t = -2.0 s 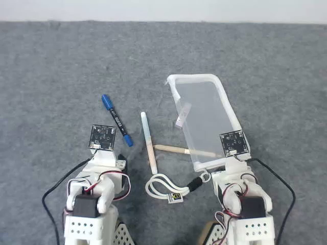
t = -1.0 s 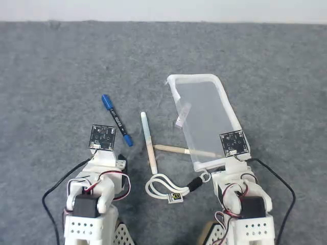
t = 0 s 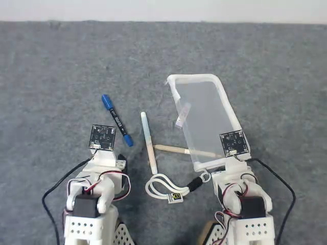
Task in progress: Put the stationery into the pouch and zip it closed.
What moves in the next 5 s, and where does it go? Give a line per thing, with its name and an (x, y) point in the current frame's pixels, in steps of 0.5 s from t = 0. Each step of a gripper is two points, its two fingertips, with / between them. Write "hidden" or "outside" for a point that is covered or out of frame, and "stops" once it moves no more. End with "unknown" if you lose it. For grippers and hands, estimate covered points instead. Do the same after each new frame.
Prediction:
white mesh zipper pouch: (207, 121) (207, 121) (207, 121) (207, 121) (206, 120) (206, 120) (206, 120) (206, 116) (206, 105) (206, 100) (207, 100)
left gripper: (106, 154)/(121, 154) (106, 154)/(121, 154) (108, 153)/(119, 155) (105, 152)/(113, 153) (104, 151)/(109, 152) (102, 151)/(107, 152) stops
right gripper: (221, 165)/(227, 164) (221, 165)/(227, 164) (221, 165)/(227, 164) (220, 164)/(226, 163) (212, 159)/(218, 158) (212, 157)/(219, 156) (214, 165)/(220, 163) (215, 165)/(220, 163) (215, 151)/(221, 149) (216, 144)/(223, 142) (203, 150)/(215, 146)

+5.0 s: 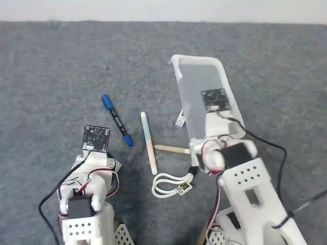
white mesh zipper pouch: (207, 100) (207, 100) (207, 100) (207, 100) (207, 100) (207, 99) (207, 97) (205, 94) (204, 94) (202, 96) (198, 98)
left gripper: (101, 151)/(107, 152) (101, 151)/(107, 152) (101, 150)/(107, 151) (101, 150)/(107, 151) (101, 150)/(107, 151) (101, 150)/(107, 151) (102, 146)/(108, 147) (103, 136)/(110, 137) (105, 127)/(132, 129) (130, 120)/(161, 130) (138, 118)/(169, 130)
right gripper: (203, 150)/(215, 146) (192, 160)/(209, 154) (192, 164)/(210, 157) (193, 164)/(207, 159) (194, 164)/(204, 160) (195, 161)/(202, 159) (196, 151)/(201, 150) (192, 136)/(197, 135) (191, 127)/(197, 126) (189, 126)/(194, 123) (183, 129)/(187, 126)

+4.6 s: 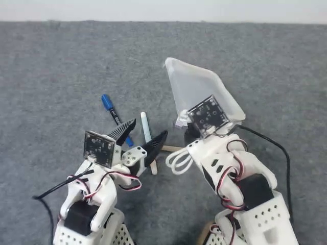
white mesh zipper pouch: (201, 96) (197, 99) (192, 102) (185, 105) (182, 105) (174, 105) (172, 105) (172, 107) (173, 109) (173, 112) (174, 114)
left gripper: (136, 119)/(167, 131) (138, 118)/(169, 130) (141, 117)/(168, 129) (142, 118)/(154, 124) (143, 118)/(148, 122) (138, 118)/(141, 121) (136, 119)/(139, 121) (135, 119)/(142, 123) (134, 120)/(147, 125) (133, 120)/(152, 128) (139, 121)/(149, 128)
right gripper: (188, 126)/(193, 123) (181, 129)/(186, 126) (175, 133)/(180, 130) (172, 138)/(176, 134) (178, 133)/(182, 130) (194, 125)/(199, 122) (208, 119)/(213, 116) (210, 120)/(215, 118) (205, 126)/(210, 122) (201, 131)/(206, 127) (198, 133)/(203, 129)

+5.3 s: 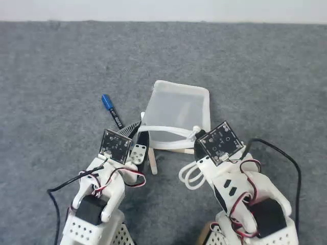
white mesh zipper pouch: (176, 116) (173, 118) (167, 116) (146, 103) (116, 92) (94, 95) (86, 99) stops
left gripper: (142, 121)/(145, 126) (136, 121)/(139, 125) (131, 117)/(134, 121) (105, 109)/(110, 113) (73, 105)/(78, 109) (56, 105)/(61, 107) (52, 106)/(57, 105) stops
right gripper: (197, 134)/(202, 130) (207, 134)/(213, 131) (211, 135)/(237, 124) (212, 135)/(251, 120) (212, 135)/(249, 120) (205, 133)/(239, 121) (192, 122)/(221, 116) (182, 112)/(208, 109) (180, 110)/(203, 110) (180, 109)/(198, 111) (182, 109)/(195, 111)

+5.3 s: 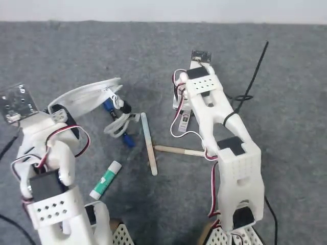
white mesh zipper pouch: (86, 99) (86, 99) (86, 99) (86, 99) (87, 99) (90, 99) (100, 99) (107, 100) (109, 101) (111, 102) (112, 102)
small lilac eraser: (185, 119) (189, 121) (188, 125) (185, 127) (178, 120) (143, 91) (129, 91) (130, 95) (127, 98) (119, 102) (112, 104)
left gripper: (52, 106)/(56, 105) (52, 106)/(56, 105) (52, 106)/(56, 105) (52, 106)/(56, 105) (52, 105)/(57, 105) (56, 105)/(60, 104) (66, 102)/(70, 101) (73, 100)/(78, 100) stops
right gripper: (183, 108)/(193, 111) (187, 109)/(197, 111) (184, 112)/(194, 114) (181, 114)/(191, 115) (173, 107)/(184, 107) (134, 82)/(147, 78) (120, 76)/(135, 71) (124, 81)/(136, 74) (119, 89)/(130, 80) (108, 96)/(117, 87) (101, 103)/(112, 90)

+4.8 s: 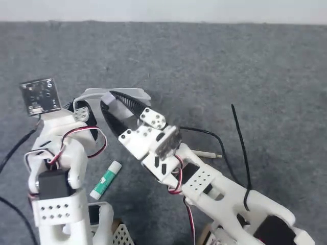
white mesh zipper pouch: (112, 103) (111, 100) (111, 100) (94, 102) (72, 101) stops
small lilac eraser: (114, 105) (108, 104) (107, 103) (91, 106) (67, 109) stops
tan and cream pen: (188, 151) (188, 151) (188, 151) (188, 151) hidden hidden hidden hidden hidden (186, 167) (177, 169)
left gripper: (75, 100)/(79, 101) (75, 100)/(79, 101) (75, 100)/(79, 101) (59, 104)/(64, 104) (39, 110)/(43, 109) stops
right gripper: (101, 101)/(110, 91) (102, 106)/(116, 88) (107, 109)/(122, 91) (123, 124)/(139, 111) (152, 145)/(169, 133) (160, 154)/(173, 141) (163, 155)/(174, 143) (166, 152)/(172, 145) (167, 151)/(172, 146) (168, 152)/(173, 147) (162, 150)/(168, 146)

